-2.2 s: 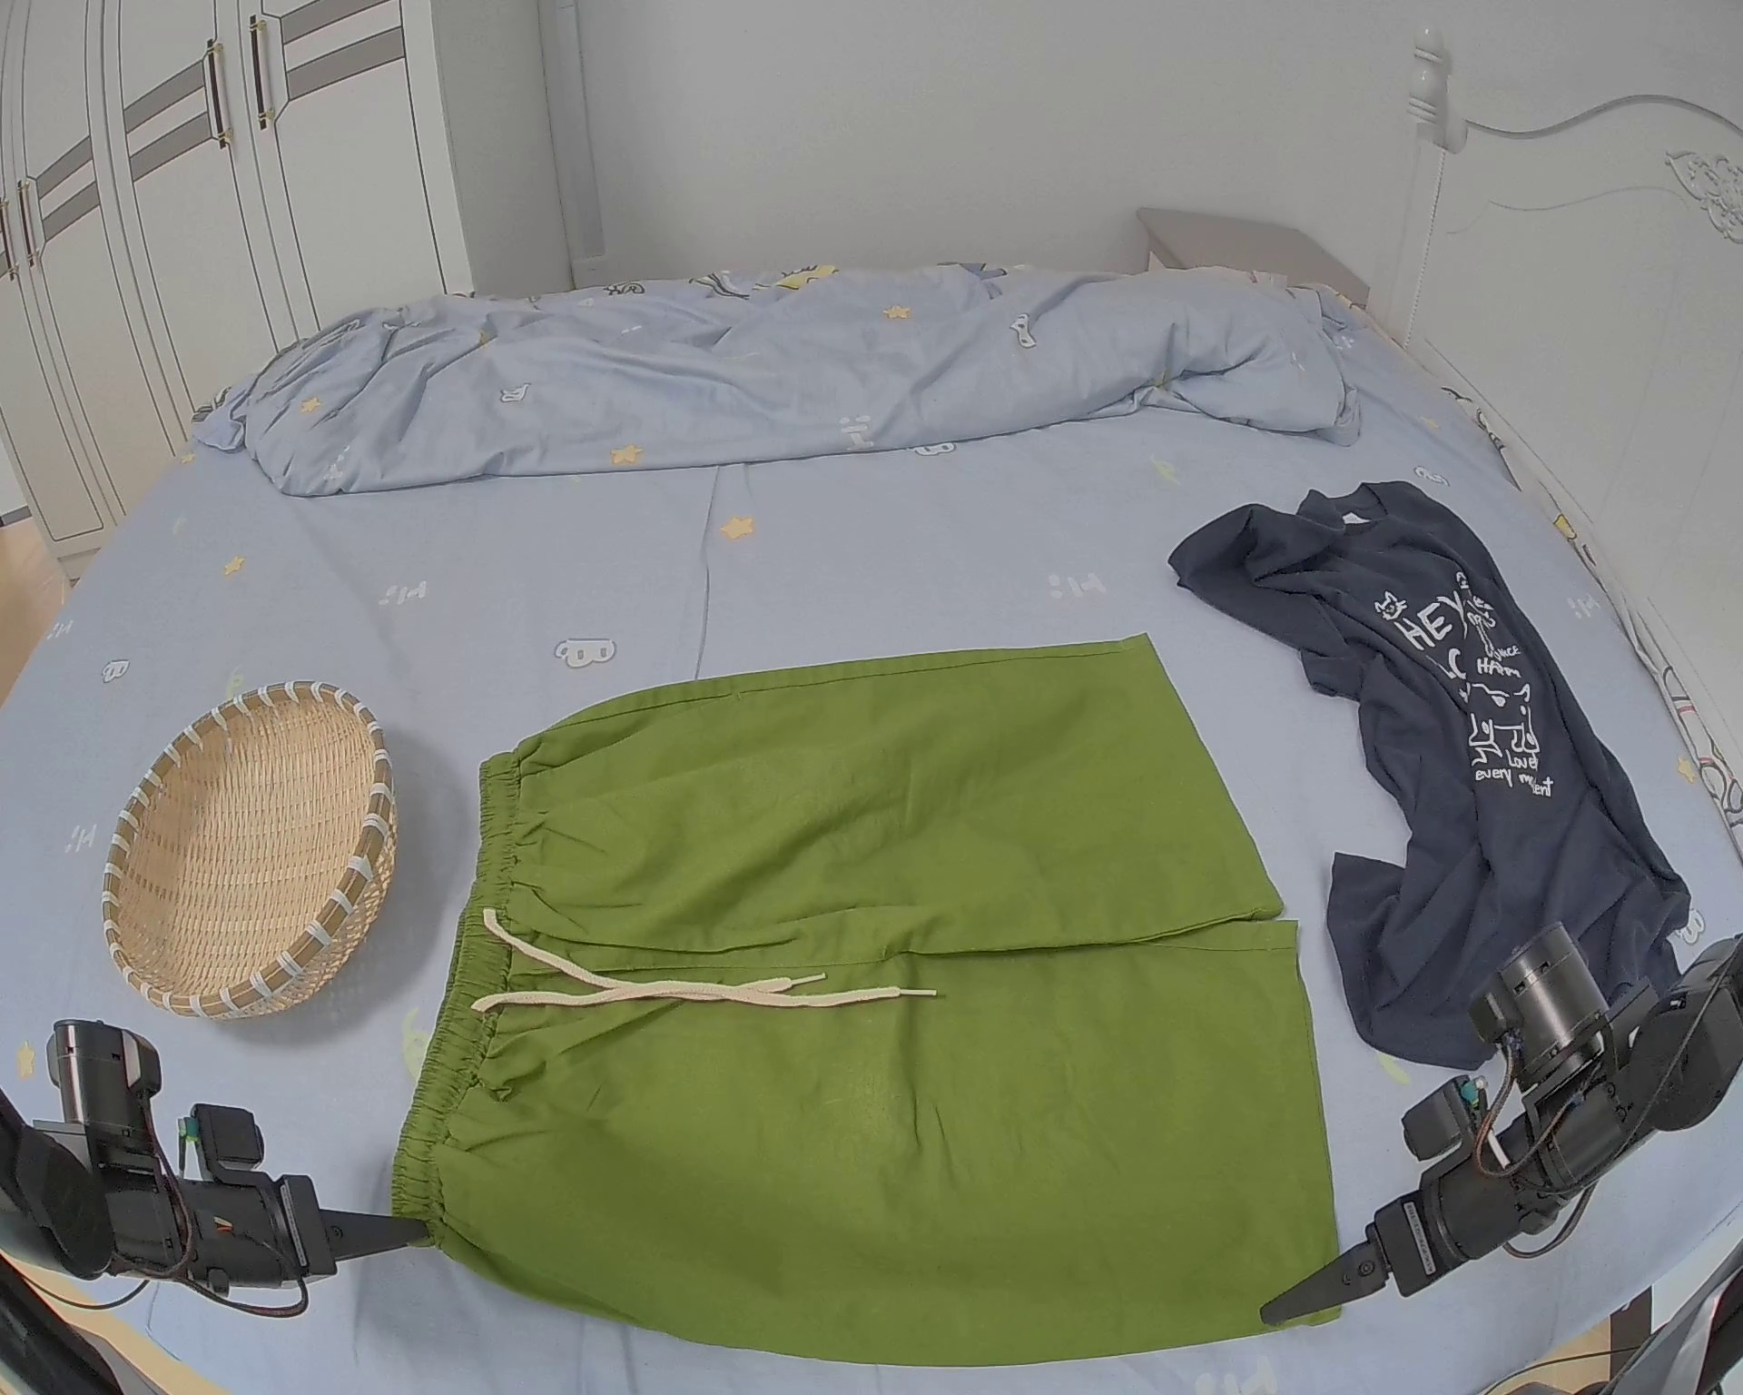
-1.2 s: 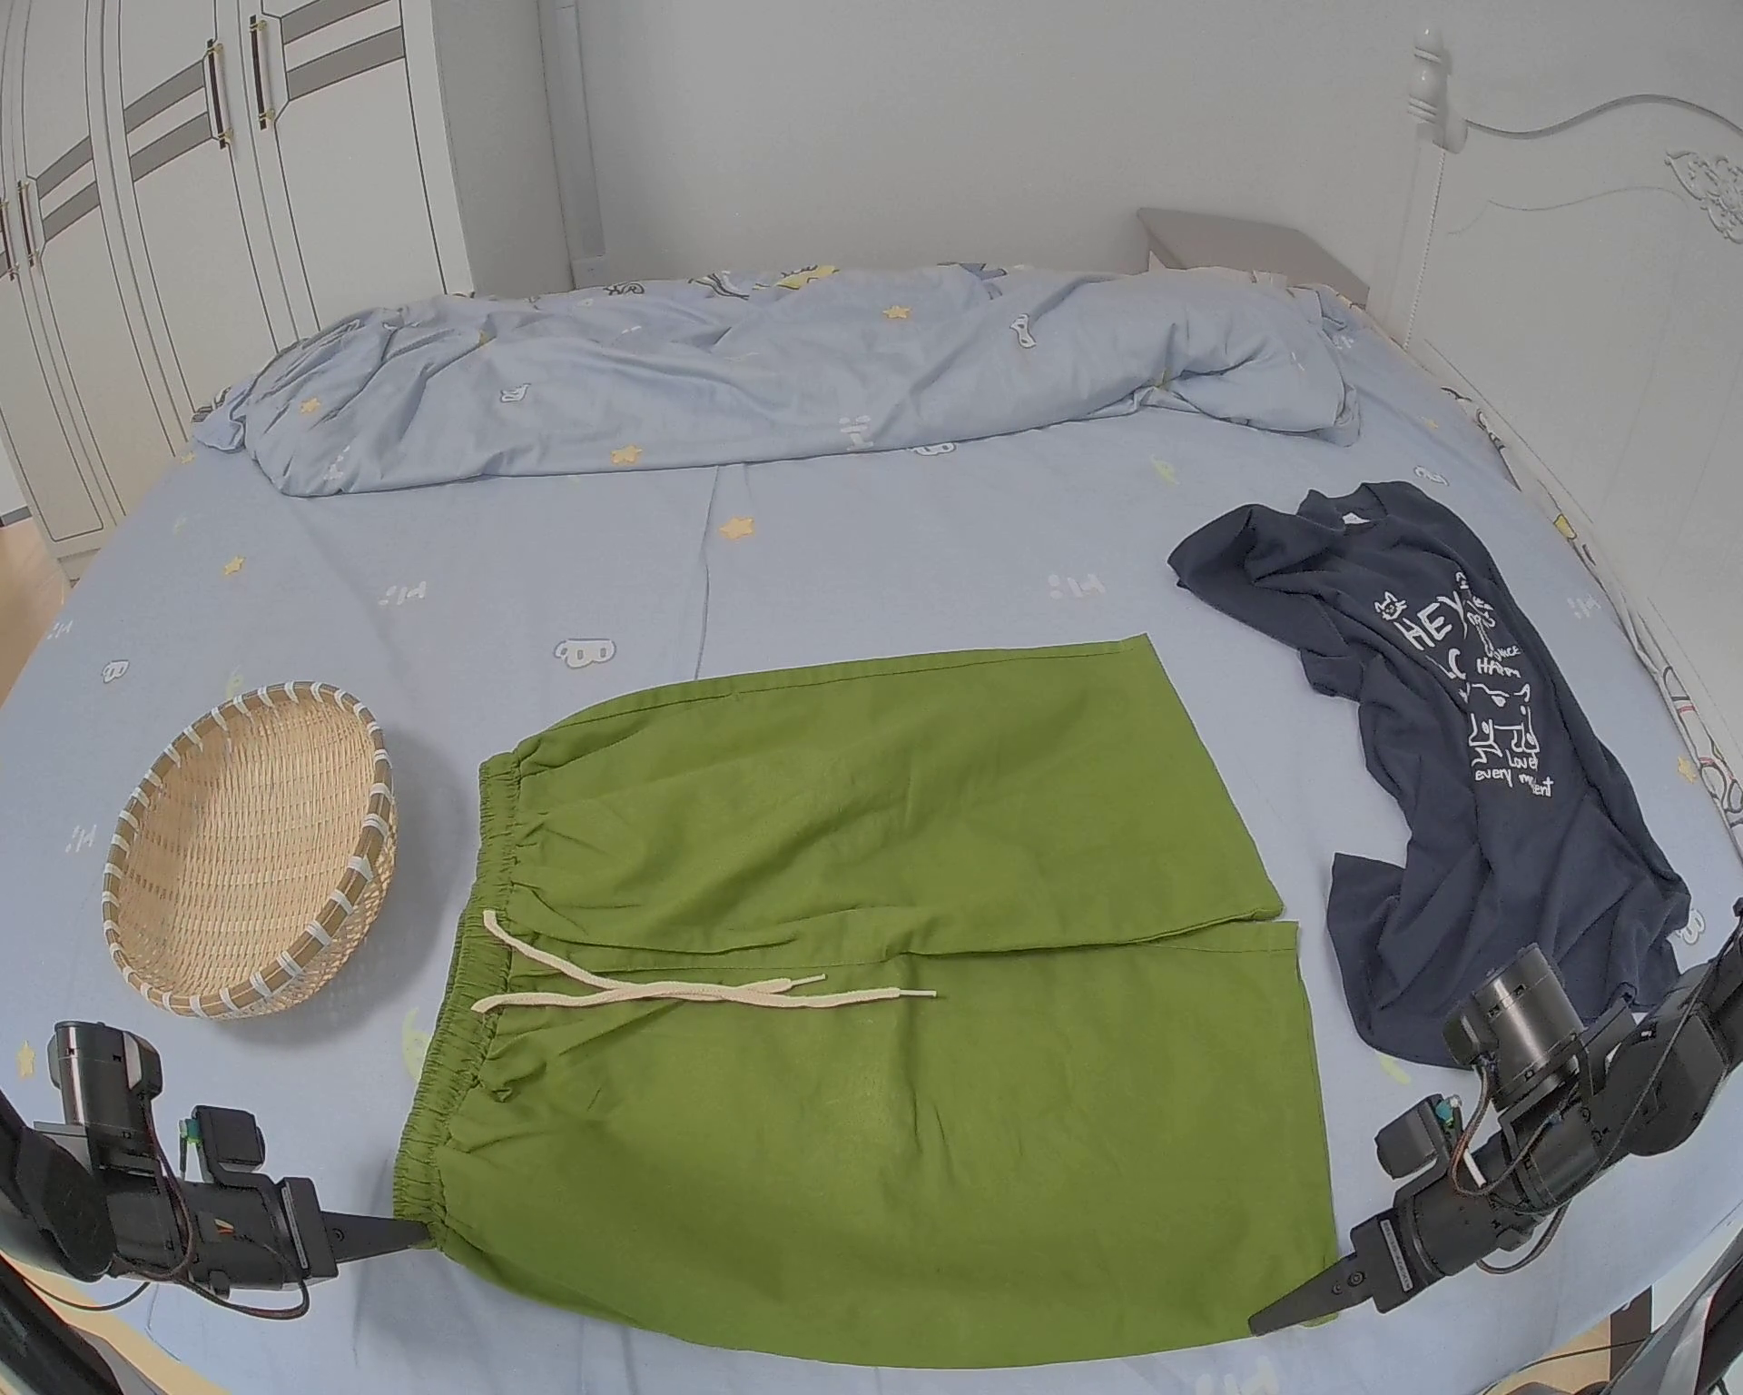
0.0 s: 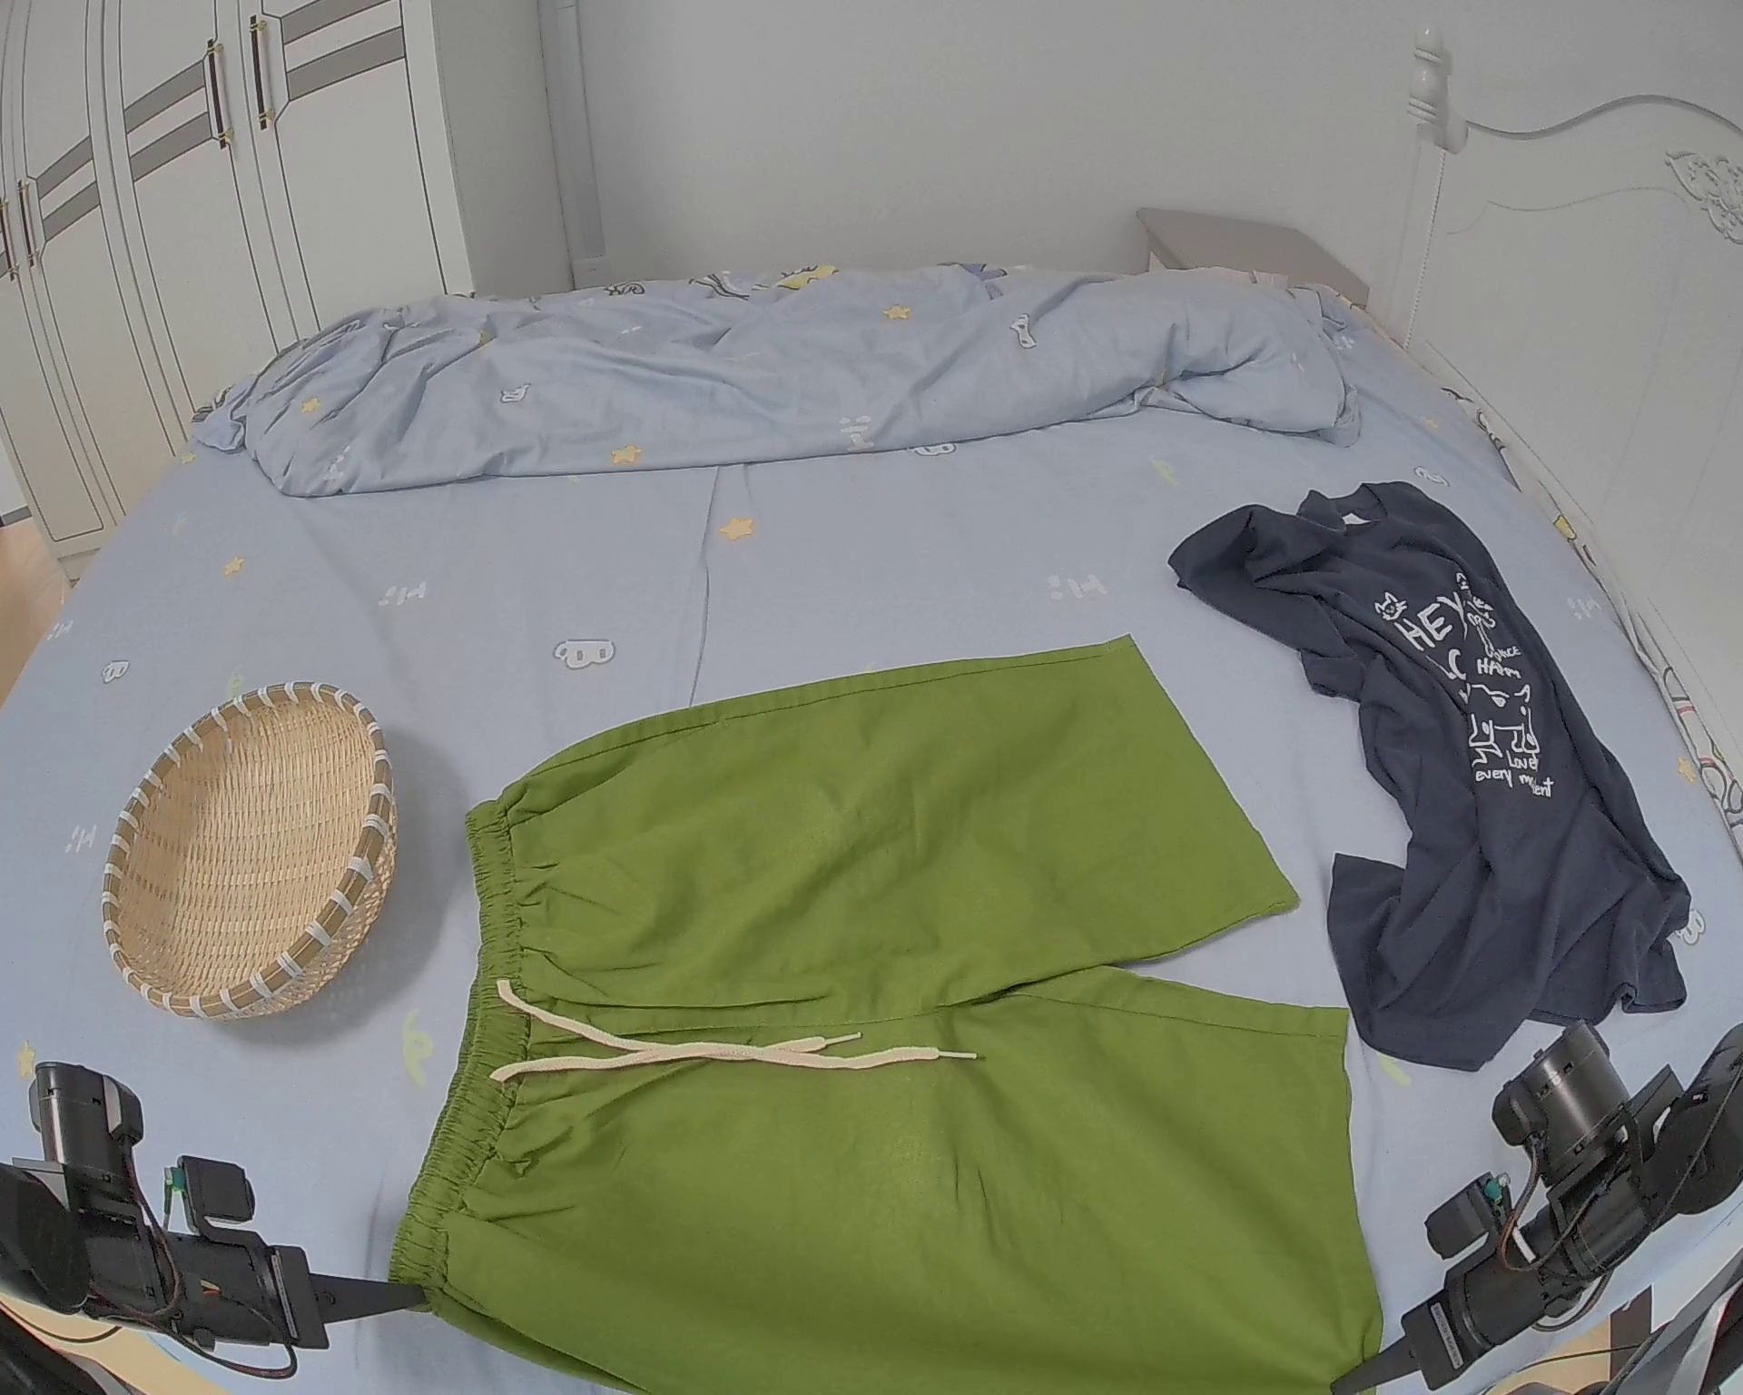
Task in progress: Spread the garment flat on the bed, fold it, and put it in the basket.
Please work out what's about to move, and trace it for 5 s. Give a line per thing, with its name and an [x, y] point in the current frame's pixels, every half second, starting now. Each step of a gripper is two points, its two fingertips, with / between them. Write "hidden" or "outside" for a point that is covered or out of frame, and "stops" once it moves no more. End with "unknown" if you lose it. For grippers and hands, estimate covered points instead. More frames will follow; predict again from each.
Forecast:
green drawstring shorts: [885, 1054] [875, 958] [862, 877] [869, 844] [876, 818] [867, 822] [866, 830] stops
robot's left gripper: [411, 1291]/[417, 1291] [366, 1190]/[371, 1189] [310, 926]/[314, 920] [387, 791]/[394, 784] [406, 782]/[412, 774] [424, 776]/[430, 769] [448, 779]/[454, 772] [452, 787]/[458, 781] [446, 806]/[502, 749] [482, 790]/[559, 716] [499, 695]/[563, 608]
robot's right gripper: [1341, 1387]/[1347, 1384] [1350, 1143]/[1356, 1141] [1306, 737]/[1314, 738] [1263, 666]/[1270, 667] [1227, 583]/[1234, 585] [1212, 618]/[1220, 620] [1196, 624]/[1204, 626] [1168, 663]/[1175, 664] [1123, 674]/[1183, 681] [1099, 681]/[1205, 694] [1113, 682]/[1220, 695]

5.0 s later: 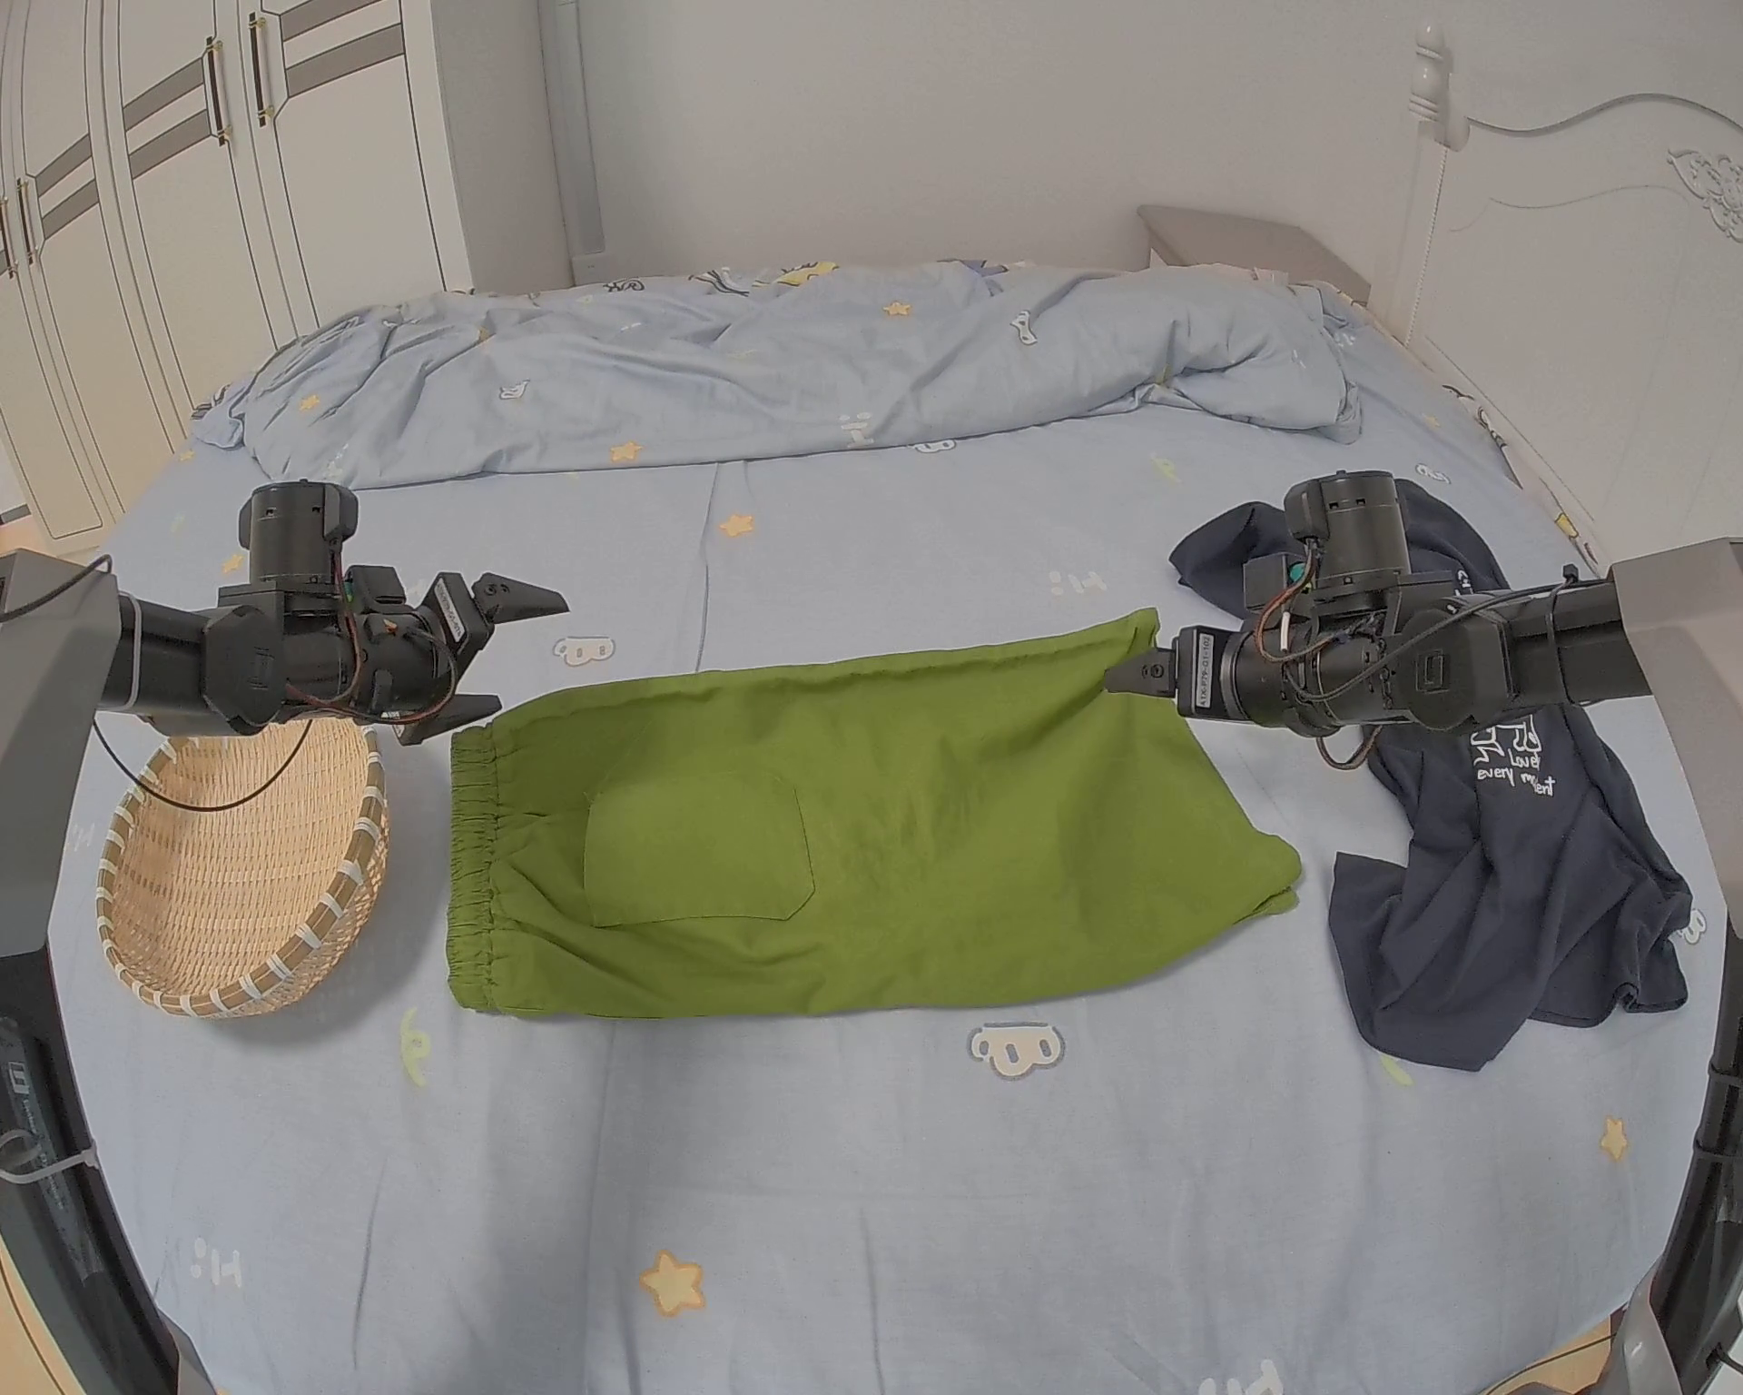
robot's left gripper: [497, 694]/[562, 606] [501, 654]/[568, 563] [452, 793]/[527, 705] [440, 894]/[513, 825] [465, 903]/[538, 841] [474, 908]/[547, 849] [493, 899]/[566, 842] [520, 867]/[531, 858] [492, 807]/[503, 797] stops
robot's right gripper: [1111, 680]/[1218, 694] [1143, 655]/[1249, 683] [1200, 657]/[1287, 700] [1222, 694]/[1301, 740] [1231, 693]/[1310, 739] [1229, 693]/[1309, 739] [1227, 693]/[1307, 739] [1226, 697]/[1306, 742] [1223, 822]/[1306, 855] [1197, 868]/[1276, 900] [1205, 874]/[1273, 902]

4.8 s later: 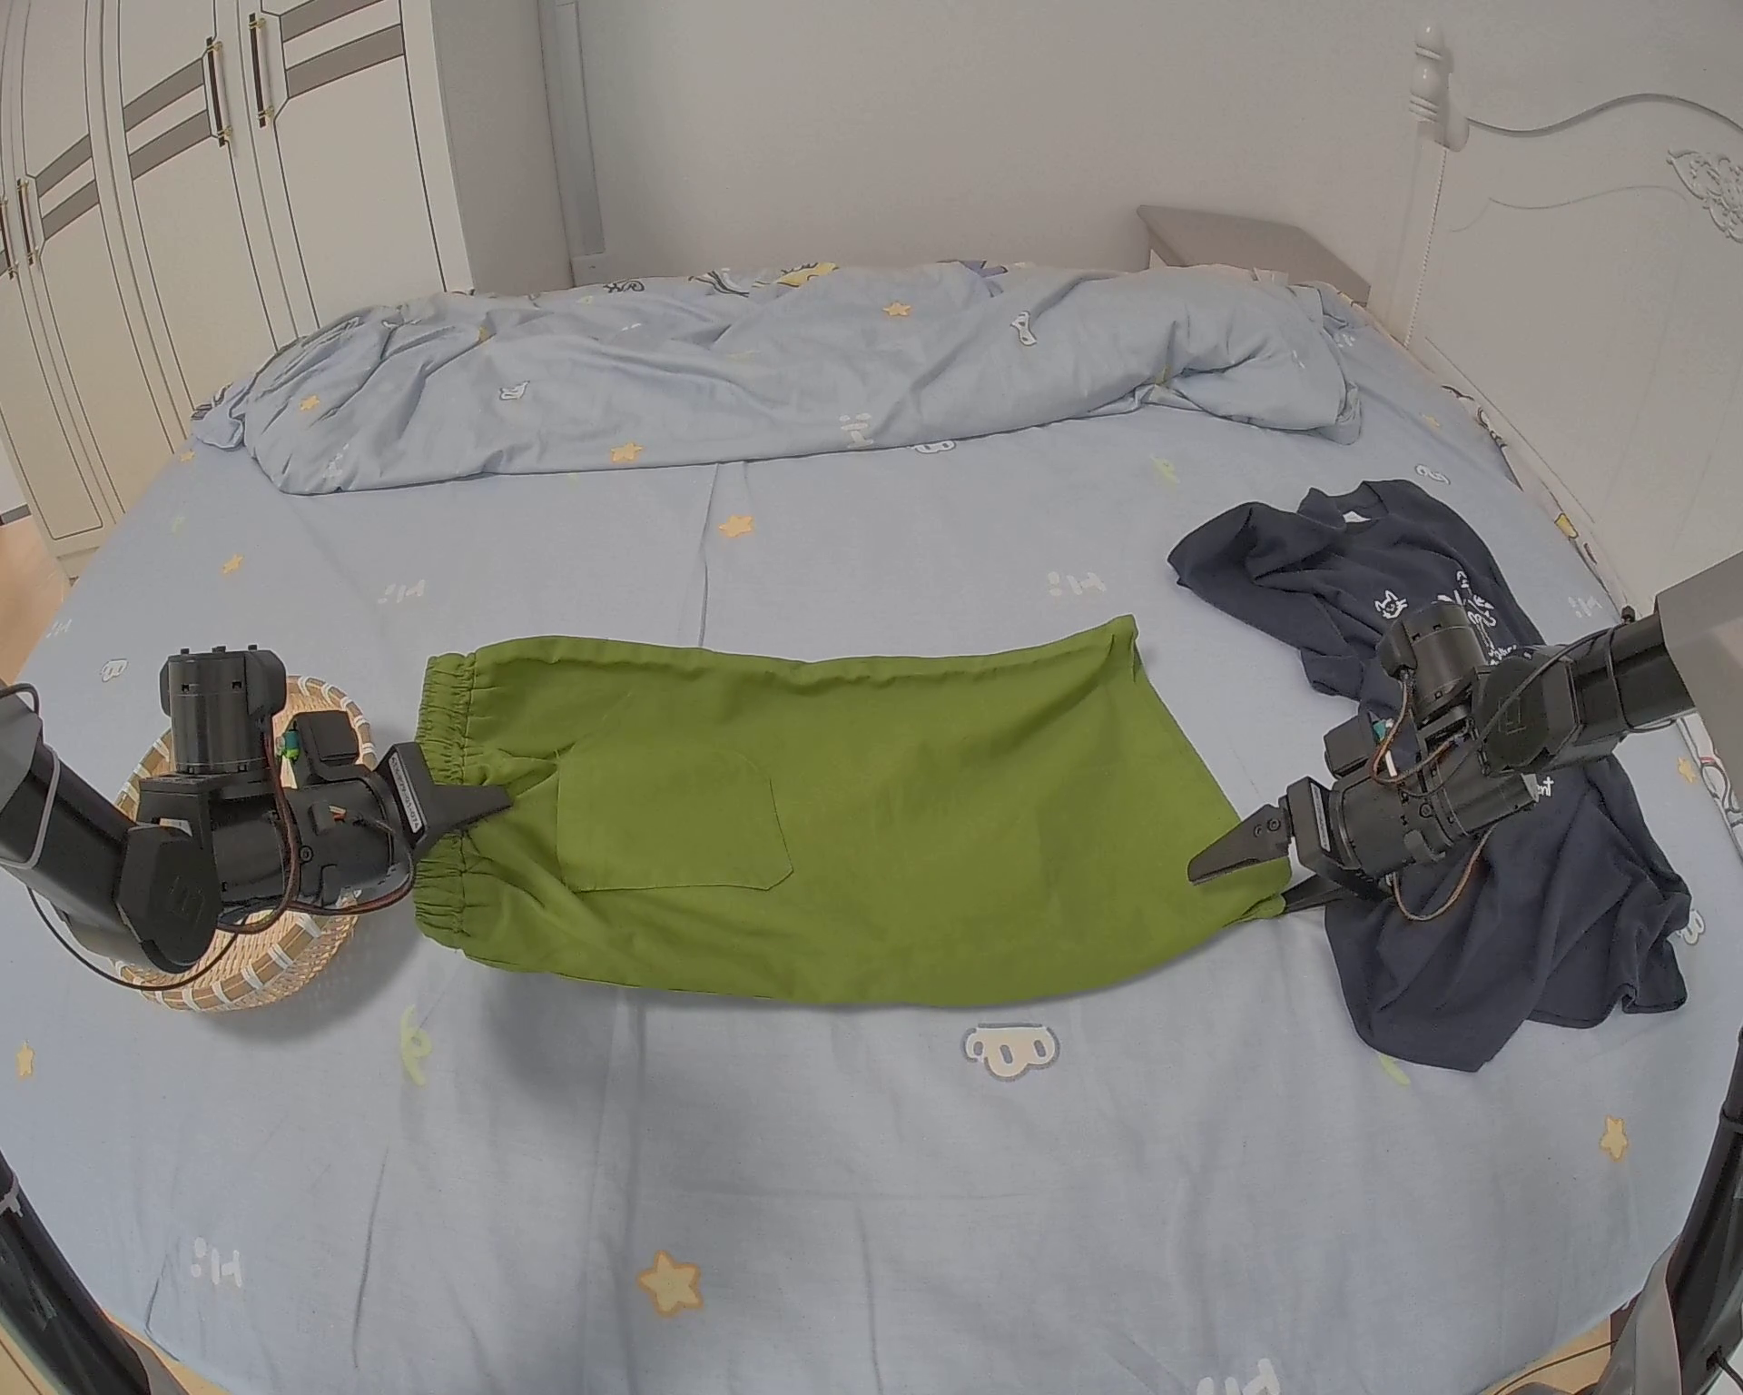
green drawstring shorts: [828, 817] [832, 856] [836, 895] [840, 962] [843, 1109] [833, 1142] [812, 1139] [779, 1128] [772, 1112] [837, 1124] [920, 1143]
robot's left gripper: [492, 805]/[502, 796] [493, 807]/[503, 798] [488, 831]/[498, 821] [453, 947]/[465, 941] [418, 1106]/[430, 1103] [412, 1111]/[425, 1108] [386, 1087]/[398, 1086] [357, 1043]/[371, 1042] [374, 964]/[392, 965] [630, 955]/[658, 959] [891, 1051]/[924, 1056]
robot's right gripper: [1193, 874]/[1272, 906] [1245, 881]/[1252, 884] [1261, 883]/[1268, 886] [1318, 1063]/[1326, 1063] [1354, 1236]/[1363, 1233] [1342, 1261]/[1387, 1239] [1314, 1158]/[1403, 1129] [1299, 1078]/[1389, 1060] [1281, 1014]/[1371, 1006] stops

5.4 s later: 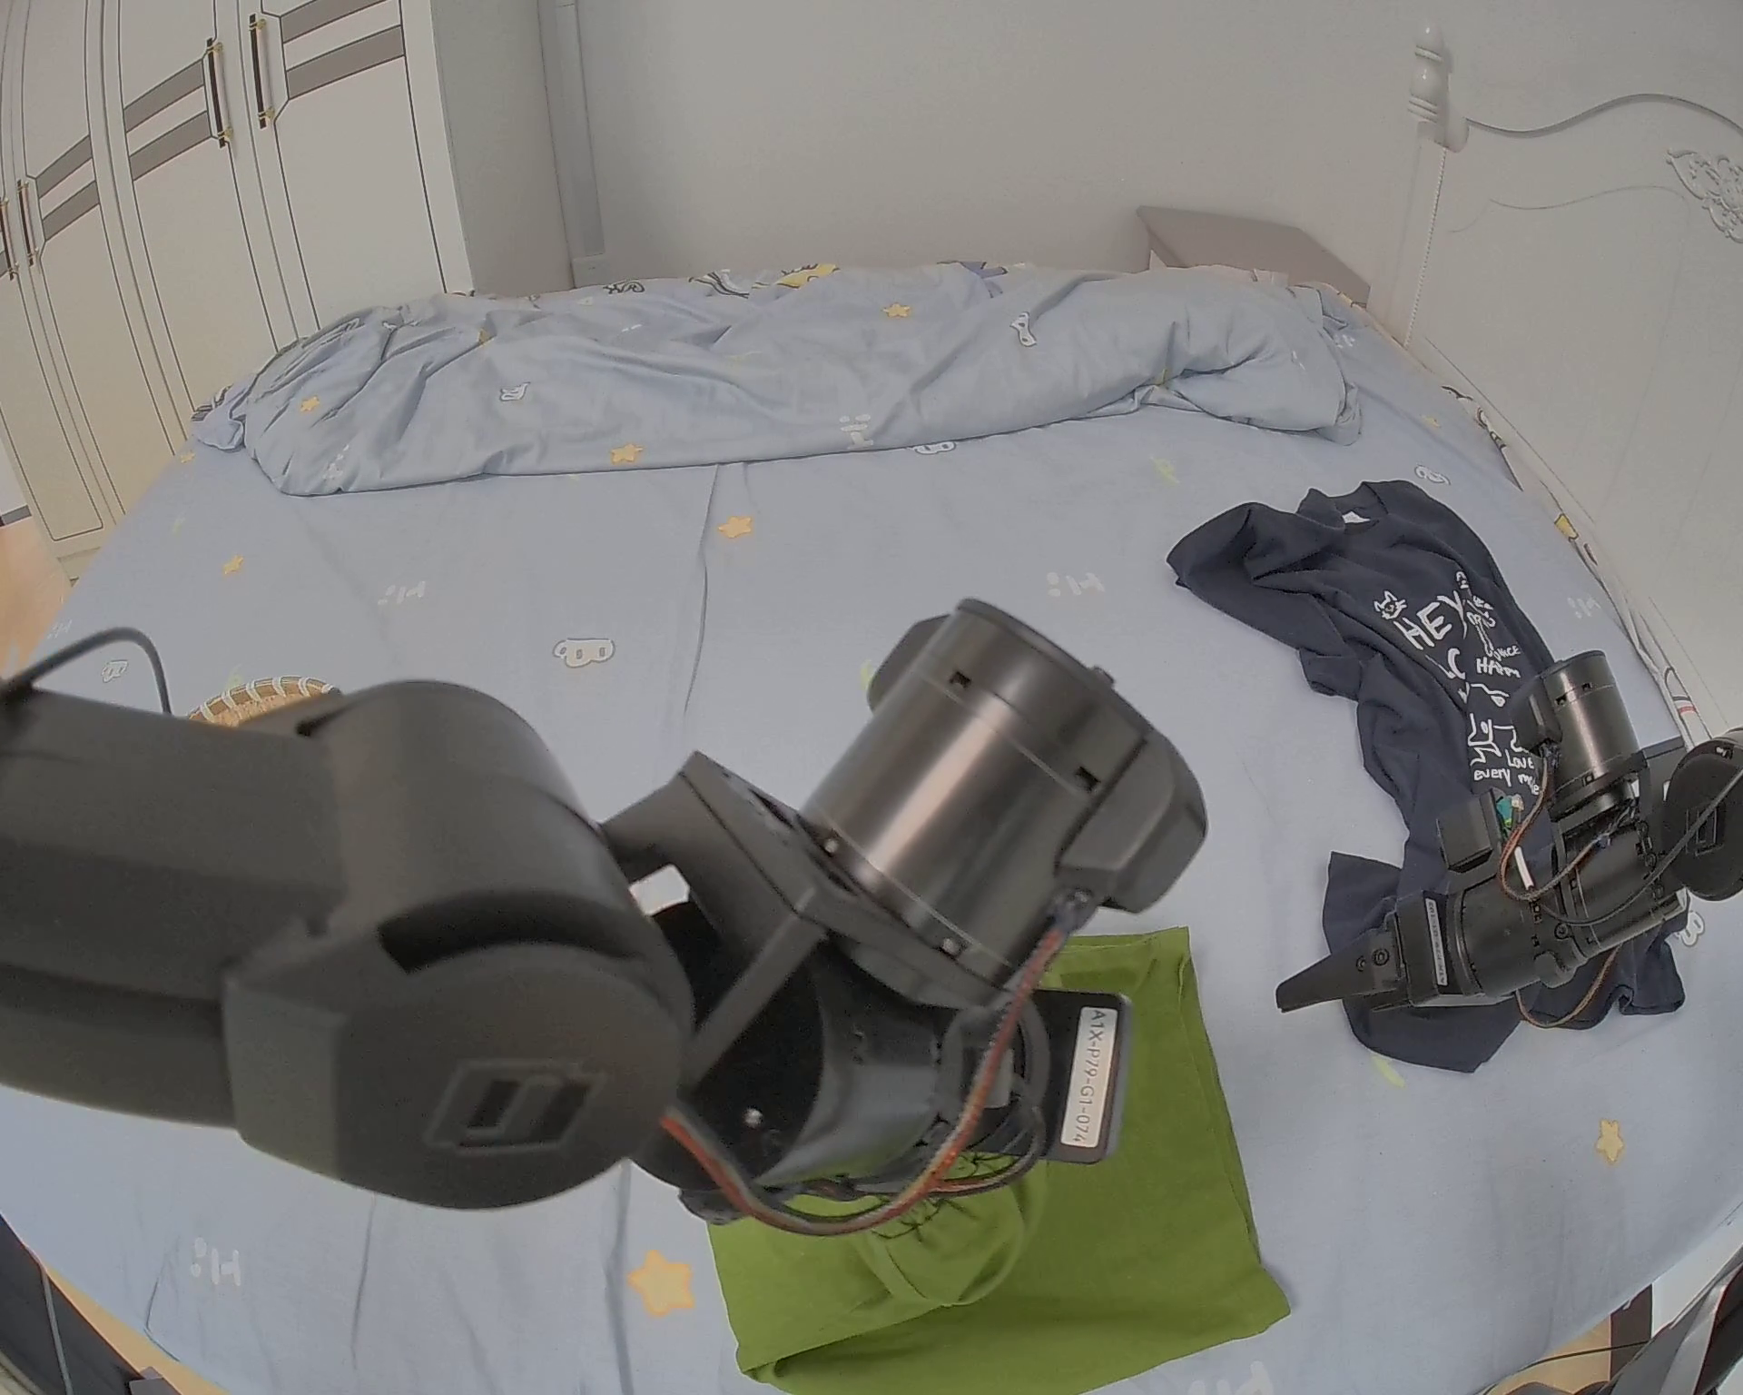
green drawstring shorts: [986, 1158] [988, 1156] [990, 1154] [991, 1153] [992, 1153] [994, 1153] [994, 1153] [987, 1149] [895, 1092] [743, 1012] [674, 1007]
robot's left gripper: [1015, 1047]/[1048, 1050] [1033, 1074]/[1183, 1090] [1030, 990]/[1239, 952] [736, 968]/[880, 909] [708, 1053]/[820, 1014] [768, 1094]/[880, 1066] [826, 1132]/[940, 1114] [881, 1150]/[935, 1144] [830, 1056]/[843, 1052] [678, 970]/[690, 968] [558, 982]/[570, 979]
robot's right gripper: [1282, 999]/[1373, 1001] [1283, 1000]/[1373, 1002] [1273, 1004]/[1364, 1004] [1148, 1103]/[1249, 1062] [1036, 1299]/[1138, 1236] [1106, 1265]/[1203, 1231] [1119, 1250]/[1211, 1221] [1118, 1251]/[1210, 1222] [1128, 1152]/[1219, 1138] [1199, 986]/[1282, 997] [1212, 1001]/[1294, 1009]

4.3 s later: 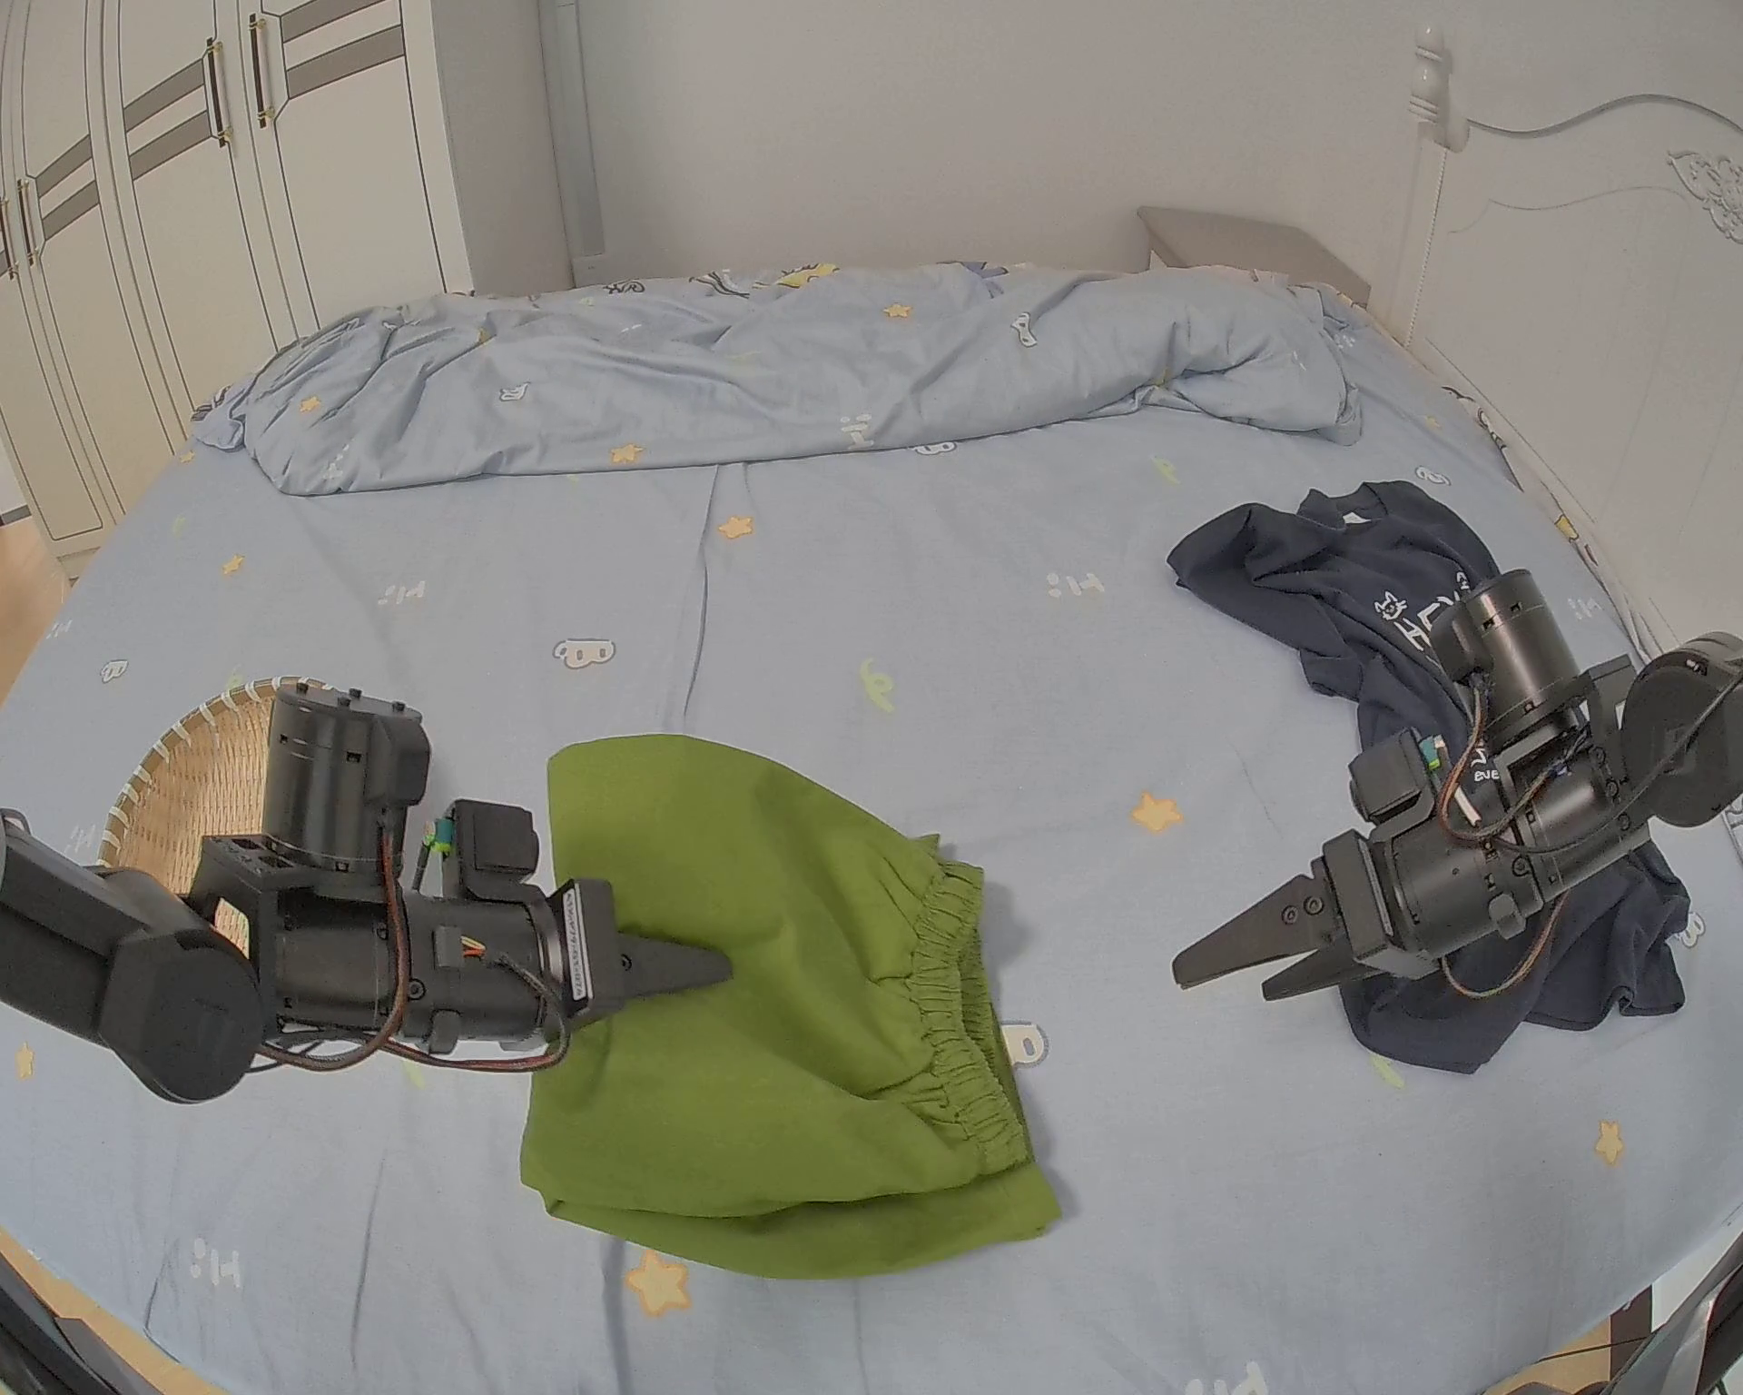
green drawstring shorts: [771, 1014] [702, 1009] [633, 1004] [577, 1005] [538, 956] [531, 796] [422, 714] [421, 783] [420, 853] stops
robot's left gripper: [714, 966]/[726, 962] [613, 994]/[625, 991] [537, 921]/[549, 917] [553, 939]/[566, 937] [519, 921]/[537, 927] [490, 735]/[507, 741] [350, 606]/[362, 605] [338, 800]/[349, 799] [372, 948]/[382, 947] [336, 940]/[417, 934] [248, 846]/[360, 846]
robot's right gripper: [1179, 975]/[1265, 991] [1209, 995]/[1291, 1004] [1216, 1001]/[1298, 1008] [1220, 1013]/[1300, 1013] [1236, 1002]/[1313, 999] stops

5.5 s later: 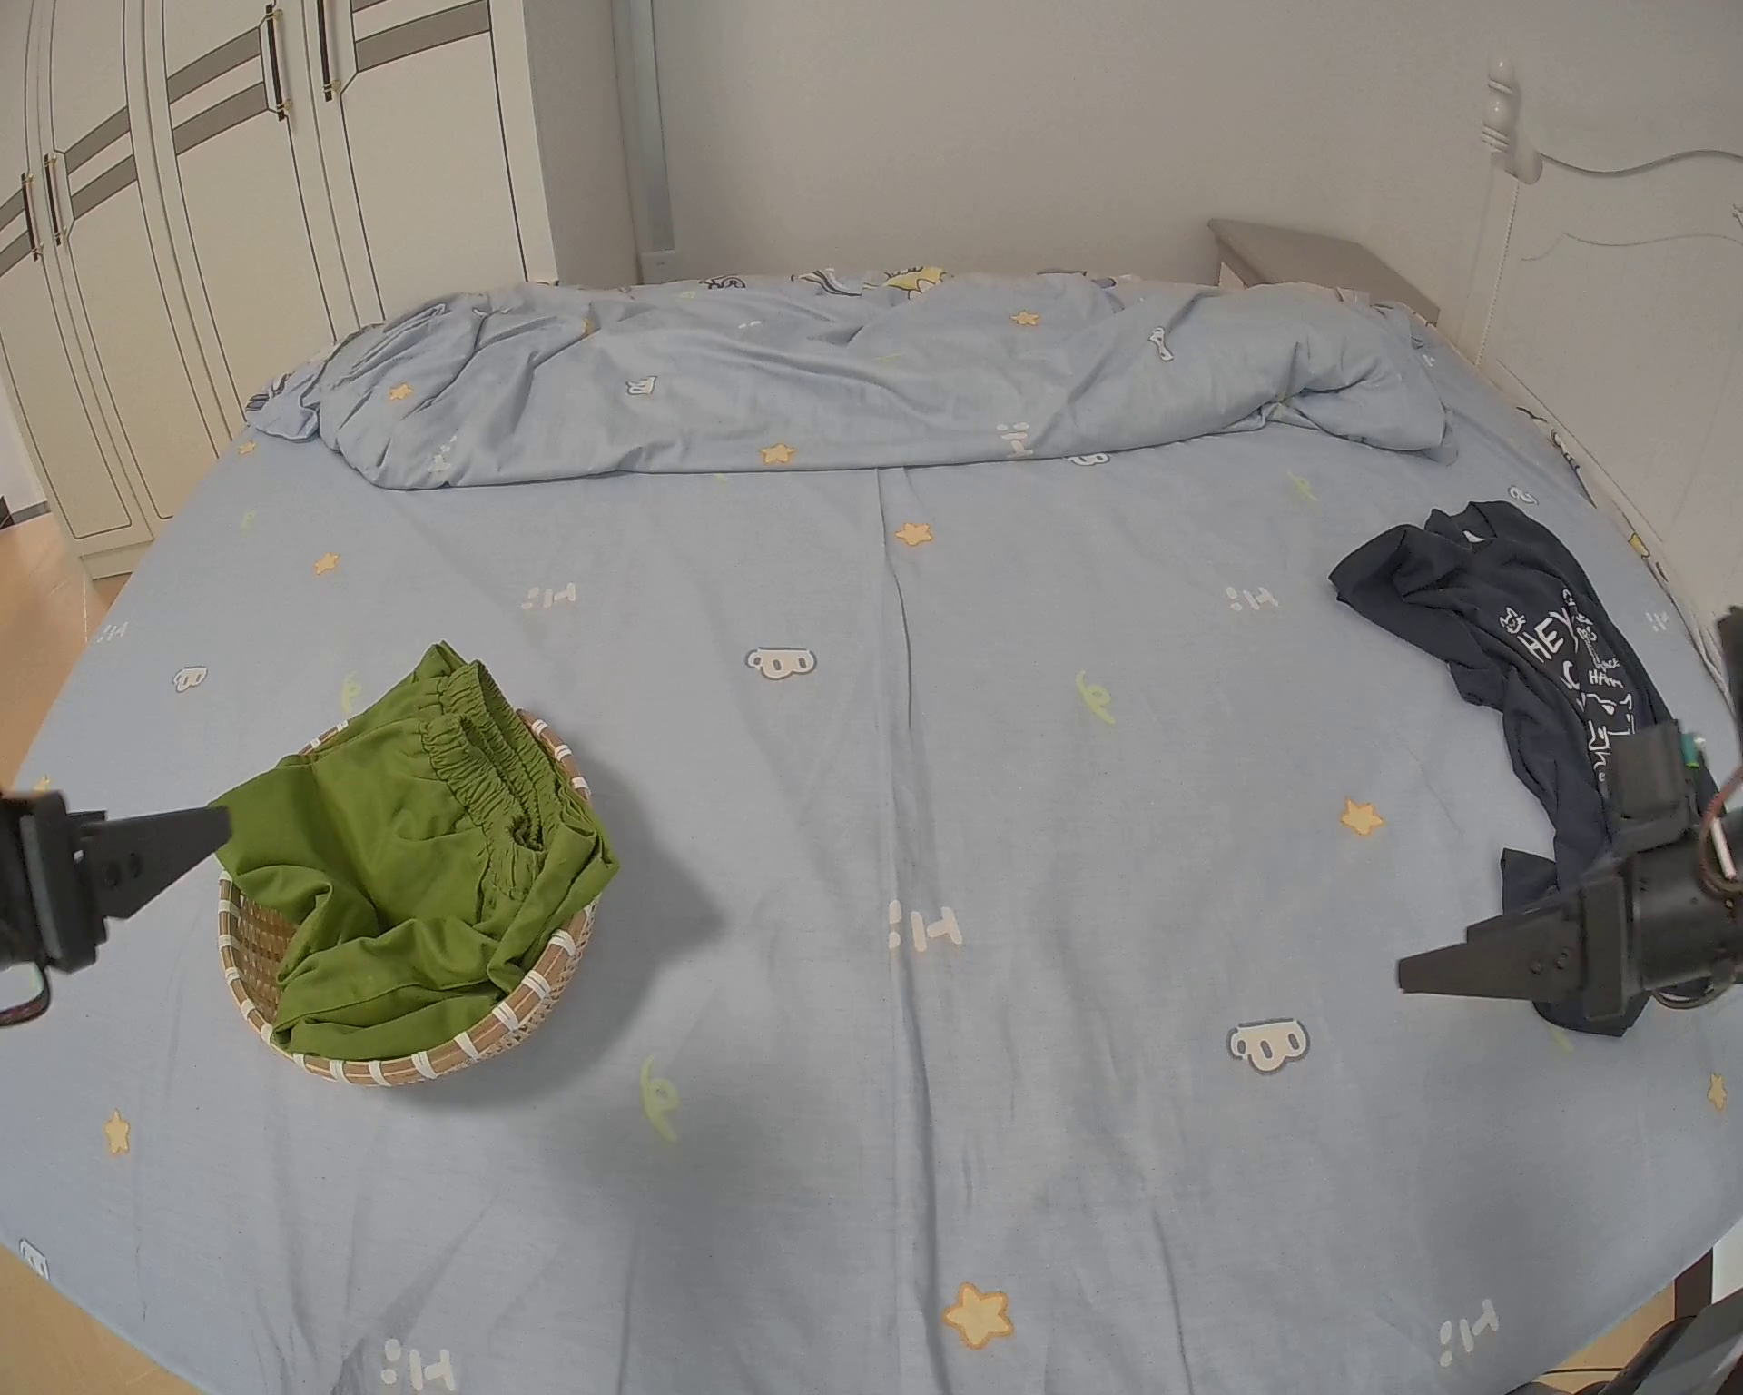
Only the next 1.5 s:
robot's left gripper: [106, 813]/[225, 819] outside/[55, 1133] [103, 1258]/[215, 1327] [83, 1188]/[206, 1270]
robot's right gripper: [1402, 976]/[1469, 938] [1622, 1137]/[1672, 1033] [1601, 1280]/[1672, 1171] [1649, 1131]/[1732, 1070]

